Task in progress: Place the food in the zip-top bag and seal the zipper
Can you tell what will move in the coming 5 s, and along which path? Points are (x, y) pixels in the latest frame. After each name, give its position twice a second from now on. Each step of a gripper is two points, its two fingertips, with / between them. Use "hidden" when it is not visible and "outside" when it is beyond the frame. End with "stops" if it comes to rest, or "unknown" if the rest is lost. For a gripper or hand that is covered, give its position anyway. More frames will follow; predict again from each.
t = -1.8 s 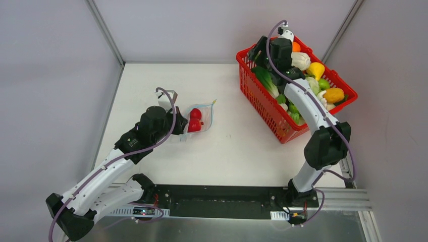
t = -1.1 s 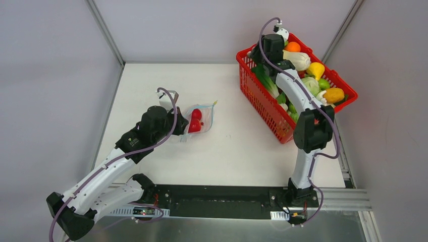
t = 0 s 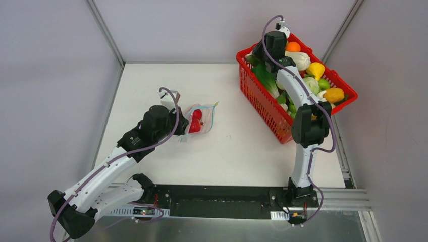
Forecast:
clear zip-top bag: (197, 120) (197, 120) (197, 120) (197, 120) (197, 120) (193, 122) (189, 124) (183, 122) (179, 122) (182, 125) (184, 124)
white mushroom with dark cap: (251, 56) (255, 52) (244, 62) (224, 88) (201, 117) (191, 125) (181, 136) (174, 135) (169, 137) (171, 139) (172, 139)
red tomato: (197, 115) (197, 115) (197, 115) (197, 114) (196, 114) (194, 115) (189, 119) (184, 118) (180, 119) stops
red pomegranate: (194, 126) (194, 126) (194, 126) (195, 125) (195, 125) (196, 125) (191, 126) (186, 126) (183, 129) (185, 134) (186, 132)
robot's left gripper: (188, 121)/(188, 121) (188, 121)/(188, 121) (189, 122)/(189, 122) (189, 121)/(189, 121) (192, 120)/(192, 120) (189, 118)/(189, 118) (179, 116)/(179, 116) (172, 118)/(172, 118) (175, 107)/(175, 107) (178, 114)/(178, 114) (182, 115)/(182, 115)
robot's right gripper: (255, 48)/(257, 50) (258, 45)/(259, 46) (253, 47)/(254, 48) (212, 94)/(212, 94) (201, 106)/(202, 106) (190, 115)/(191, 115) (182, 121)/(187, 120) (186, 113)/(190, 110) (200, 104)/(210, 103) (209, 101)/(223, 101) (272, 69)/(289, 76)

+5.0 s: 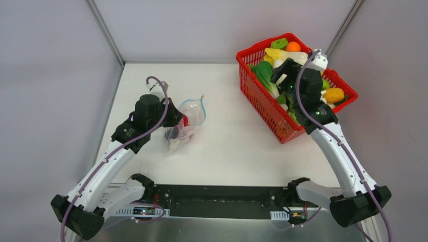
clear zip-top bag: (185, 124) (186, 124) (187, 124) (187, 125) (187, 125) (188, 125) (196, 127) (204, 131) (204, 131) stops
white mushroom with dark cap: (173, 139) (175, 138) (175, 138) (175, 138) (175, 138) (176, 138) (186, 142) (196, 144) stops
white radish with green leaves: (282, 77) (282, 77) (280, 75) (280, 73) (281, 68) (259, 72) (218, 90) (205, 96) (201, 96) (201, 98) (200, 104)
red tomato: (183, 121) (185, 120) (187, 120) (187, 120) (187, 120) (187, 121) (197, 123) (209, 127) (209, 126) (207, 125) (205, 125)
red pomegranate: (187, 132) (189, 132) (190, 132) (190, 132) (190, 132) (191, 132) (200, 135) (210, 140) stops
robot's left gripper: (182, 115)/(182, 115) (184, 114)/(184, 114) (186, 117)/(186, 117) (187, 117)/(187, 117) (187, 117)/(187, 117) (187, 117)/(187, 117) (195, 117)/(195, 117) stops
robot's right gripper: (274, 69)/(291, 77) (282, 73)/(294, 80) (275, 75)/(288, 82) (276, 77)/(287, 82) (278, 75)/(286, 79) (264, 73)/(270, 75) (218, 98)/(221, 95) (207, 100)/(210, 96) (202, 103)/(202, 100) (202, 103)/(201, 102) (198, 109)/(200, 107)

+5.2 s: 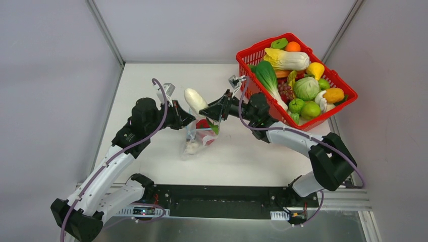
clear zip-top bag: (200, 133) (197, 132) (195, 129) (196, 128) (195, 129) (191, 130) stops
white mushroom with dark cap: (192, 144) (188, 143) (185, 141) (185, 142) (184, 142) (180, 142) stops
white radish with green leaves: (199, 106) (202, 113) (201, 119) (197, 123) (195, 124) (190, 125) (188, 126) stops
red pomegranate: (207, 138) (205, 137) (201, 136) (201, 136) (200, 137) (197, 138) (194, 138) stops
robot's left gripper: (195, 117)/(195, 117) (192, 115)/(192, 115) (191, 115)/(191, 115) (187, 117)/(187, 117) (190, 117)/(190, 117) (188, 119)/(188, 119) (185, 118)/(185, 118) (188, 118)/(188, 118) (188, 117)/(188, 117) (190, 121)/(190, 121) (185, 119)/(185, 119)
robot's right gripper: (200, 111)/(203, 107) (207, 121)/(211, 114) (209, 125)/(216, 113) (211, 118)/(214, 113) (196, 121)/(198, 120) (187, 132)/(190, 130) (199, 116)/(207, 109) (246, 83)/(264, 84) (265, 85)/(285, 89) (300, 81)/(315, 92) (287, 81)/(298, 89)

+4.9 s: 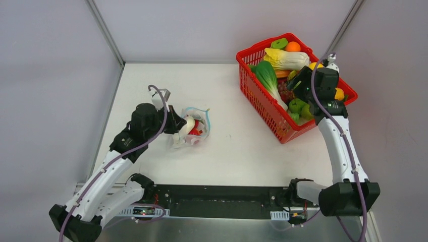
round green cabbage: (307, 88) hidden hidden hidden (313, 86) (309, 85) (307, 85) (305, 82) (303, 72) (231, 101) (205, 115)
robot's right gripper: (288, 82)/(299, 90) (282, 76)/(294, 81) (290, 76)/(291, 77) (296, 74)/(297, 74) (283, 78)/(294, 83) (296, 69)/(313, 78) (312, 73)/(329, 87) (309, 80)/(316, 86) (314, 72)/(318, 74) (230, 95)/(234, 94) (204, 113)/(208, 112)

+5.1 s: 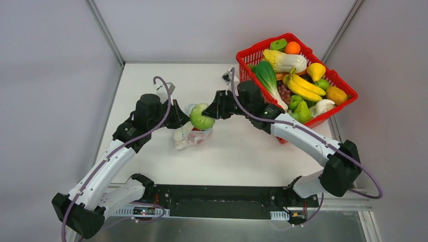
round green cabbage: (203, 116) (203, 125) (202, 129) (201, 131) stops
robot's right gripper: (203, 113)/(207, 112) (201, 126)/(207, 122) (196, 127)/(207, 119) (205, 108)/(219, 103) (208, 118)/(220, 118) (241, 92)/(256, 92) (308, 67)/(321, 76) (312, 69)/(325, 81) (313, 60)/(327, 72) (311, 66)/(322, 74) (315, 58)/(326, 67)

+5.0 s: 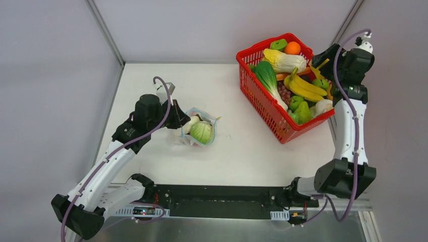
white radish with green leaves: (189, 126) (189, 126) (188, 126) (188, 126) (183, 128) (182, 128) (181, 128) (180, 127) (179, 130) (179, 133) (181, 134)
yellow pear: (318, 68) (291, 69) (239, 98) (206, 130) (197, 130) (198, 128) (196, 128) (194, 126) (190, 126) (186, 128) (187, 128)
robot's right gripper: (315, 58)/(326, 67) (288, 57)/(294, 63) (208, 115)/(215, 114) (195, 127)/(205, 125) (186, 130)/(195, 127) (190, 127)/(201, 124) (196, 134)/(205, 130) (196, 132)/(199, 130) (190, 133)/(194, 131) (185, 138)/(191, 133) (197, 125)/(204, 120)

